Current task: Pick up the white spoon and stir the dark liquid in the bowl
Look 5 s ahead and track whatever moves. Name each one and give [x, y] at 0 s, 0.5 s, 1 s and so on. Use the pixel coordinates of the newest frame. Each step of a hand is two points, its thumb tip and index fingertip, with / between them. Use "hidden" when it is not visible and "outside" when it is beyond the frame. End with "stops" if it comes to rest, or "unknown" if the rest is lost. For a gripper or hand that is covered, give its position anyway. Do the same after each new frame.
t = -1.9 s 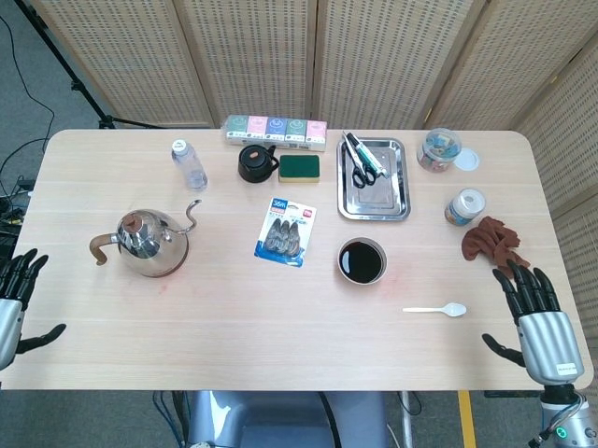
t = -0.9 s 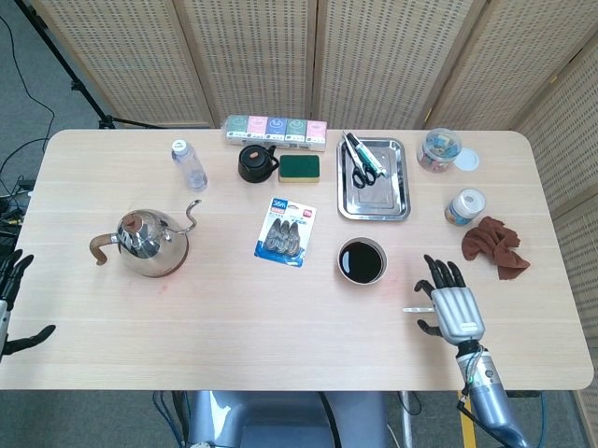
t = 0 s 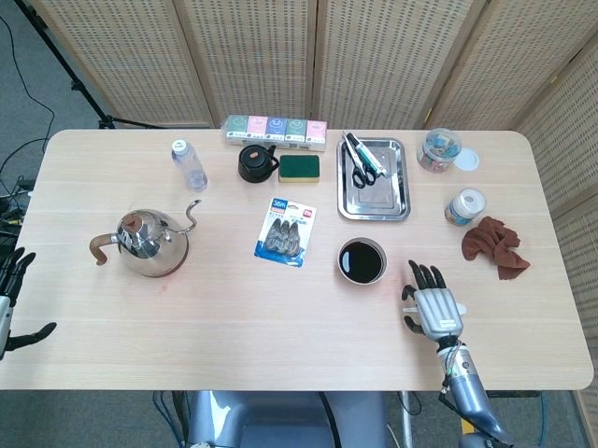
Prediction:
white plastic spoon: [436, 310] [436, 310] [436, 310] [436, 310] [437, 310] [434, 303] [414, 282] [380, 264] [353, 263] [342, 266] [346, 264]
right robot hand: [406, 317]/[404, 299] [406, 316]/[404, 300] [410, 316]/[408, 302] [412, 316]/[411, 305] [414, 314]/[413, 308] [412, 308]/[411, 302] [396, 288]/[395, 282] [365, 268]/[364, 262] [339, 266]/[339, 259] [328, 268]/[327, 262] [332, 263]/[331, 257]

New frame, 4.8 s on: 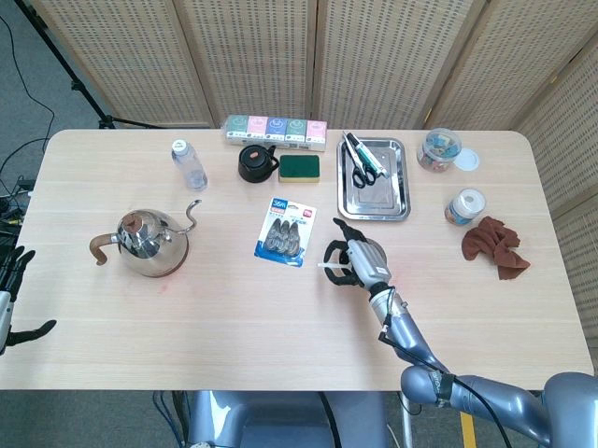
white plastic spoon: [341, 267] [354, 259] [354, 265] [350, 260] [363, 257] [364, 265] [357, 261] [363, 255] [371, 262] [354, 263] [369, 252]
right robot hand: [326, 268]/[325, 262] [341, 257]/[341, 250] [341, 264]/[340, 258] [337, 258]/[337, 252] [352, 254]/[353, 248] [354, 262]/[353, 255] [344, 258]/[344, 251] [353, 250]/[352, 244] [363, 259]/[362, 251] [341, 259]/[341, 253] [359, 246]/[359, 240]

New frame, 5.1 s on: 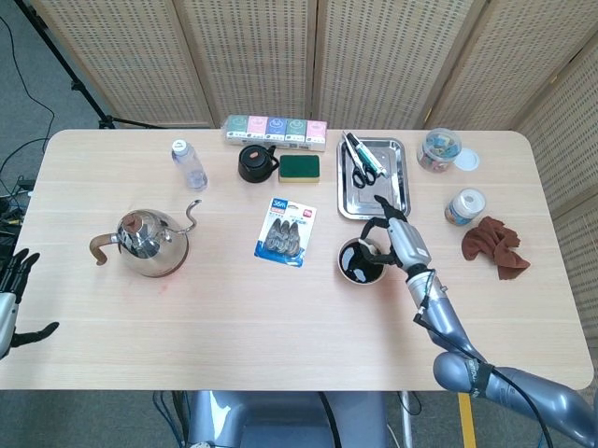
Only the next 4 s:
white plastic spoon: [371, 250] [372, 265] [367, 257] [372, 256] [370, 264] [364, 257] [357, 260] [349, 260] [349, 260]
left robot hand: [58, 323]/[38, 254] [61, 324]/[43, 255] [59, 324]/[41, 254] [60, 324]/[42, 254] [62, 325]/[44, 256] [60, 324]/[43, 255] [60, 324]/[43, 255] [58, 327]/[39, 257] [52, 336]/[32, 267]
right robot hand: [362, 245]/[362, 238] [365, 263]/[364, 256] [358, 253]/[357, 246] [365, 252]/[364, 245] [363, 261]/[362, 255] [356, 253]/[356, 247] [363, 262]/[362, 230] [389, 281]/[399, 215] [462, 310]/[474, 245]

